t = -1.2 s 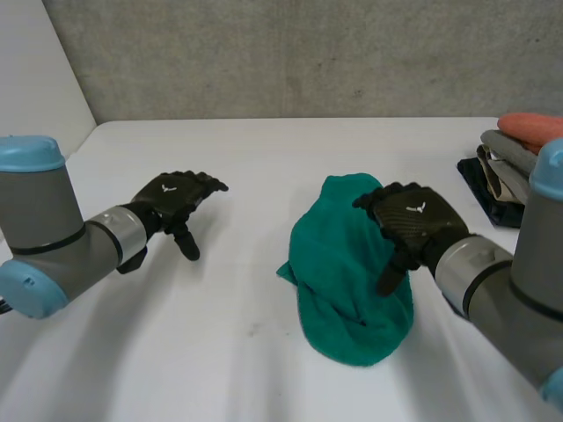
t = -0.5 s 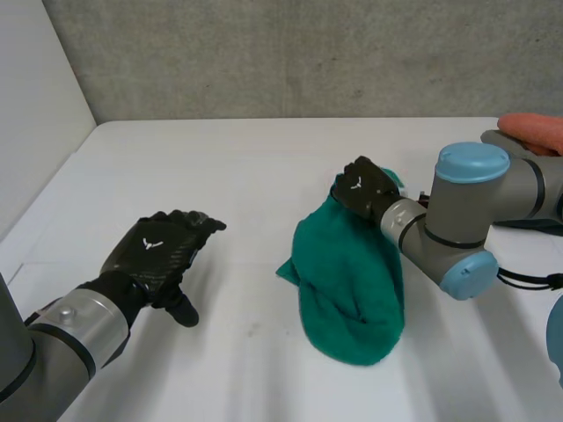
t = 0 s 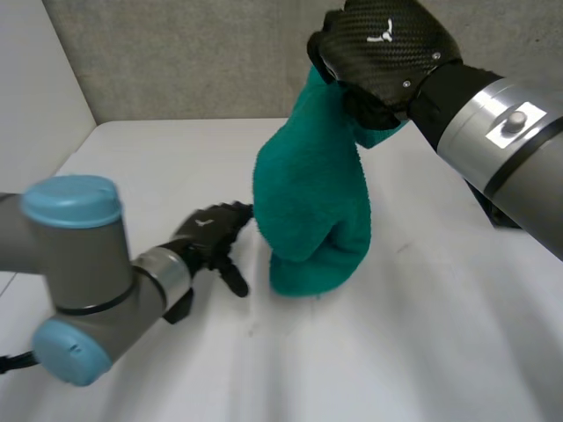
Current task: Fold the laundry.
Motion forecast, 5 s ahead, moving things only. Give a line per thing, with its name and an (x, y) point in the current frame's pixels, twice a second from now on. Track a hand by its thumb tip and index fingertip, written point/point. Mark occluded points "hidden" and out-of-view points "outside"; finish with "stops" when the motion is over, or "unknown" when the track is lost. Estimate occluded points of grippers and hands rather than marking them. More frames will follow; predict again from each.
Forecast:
green towel: (317, 180) (296, 229) (287, 260) (297, 267) (297, 249) (280, 191) (296, 255) (294, 255) (293, 250) (291, 245) (290, 240)
left robot hand: (244, 293)/(252, 211) (212, 253)/(219, 192) (194, 239)/(200, 195) (194, 264)/(202, 233) (183, 269)/(192, 246) (158, 242)/(161, 222) (148, 286)/(163, 224) (148, 305)/(161, 258) (166, 290)/(181, 244) (185, 280)/(200, 235) (178, 266)/(188, 238)
right robot hand: (347, 104)/(327, 79) (332, 188)/(310, 158) (332, 241)/(309, 210) (351, 244)/(335, 221) (378, 240)/(364, 218) (414, 225)/(395, 195) (443, 257)/(418, 197) (444, 340)/(409, 285) (437, 316)/(411, 277) (432, 293)/(414, 268) (439, 286)/(422, 265)

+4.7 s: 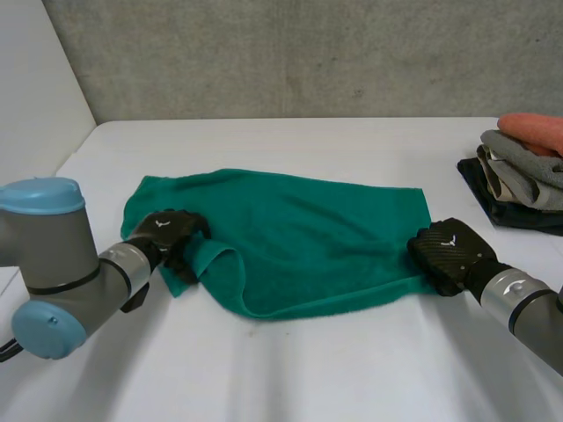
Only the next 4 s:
green towel: (290, 243) (290, 238) (290, 216) (286, 248) (280, 255) (260, 179) (230, 52) (240, 98) (259, 188)
left robot hand: (194, 281)/(208, 236) (167, 255)/(174, 238) (96, 227)/(99, 209) (124, 256)/(127, 235) (122, 271)/(125, 247) (93, 200)/(96, 178) (52, 74)/(55, 57) (72, 140)/(76, 119) (107, 254)/(114, 228)
right robot hand: (435, 288)/(417, 263) (442, 286)/(425, 266) (503, 231)/(485, 213) (453, 269)/(439, 254) (458, 302)/(428, 265) (463, 223)/(435, 184) (459, 72)/(446, 47) (449, 124)/(438, 102) (437, 227)/(426, 206)

